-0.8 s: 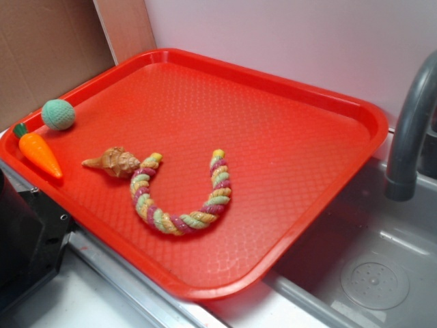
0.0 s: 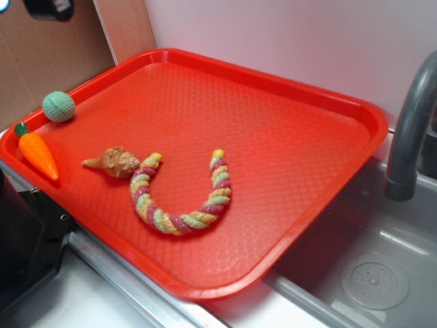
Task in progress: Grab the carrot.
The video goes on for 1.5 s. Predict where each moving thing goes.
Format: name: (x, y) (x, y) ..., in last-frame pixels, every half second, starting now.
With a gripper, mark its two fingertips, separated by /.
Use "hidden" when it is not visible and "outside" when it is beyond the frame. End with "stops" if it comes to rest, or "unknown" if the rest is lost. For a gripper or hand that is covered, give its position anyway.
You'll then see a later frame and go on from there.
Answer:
orange toy carrot: (37, 152) (37, 152) (50, 149) (64, 149)
robot's right gripper: outside/(49, 11) outside/(46, 90) (17, 135)/(66, 134) (43, 147)/(91, 145)

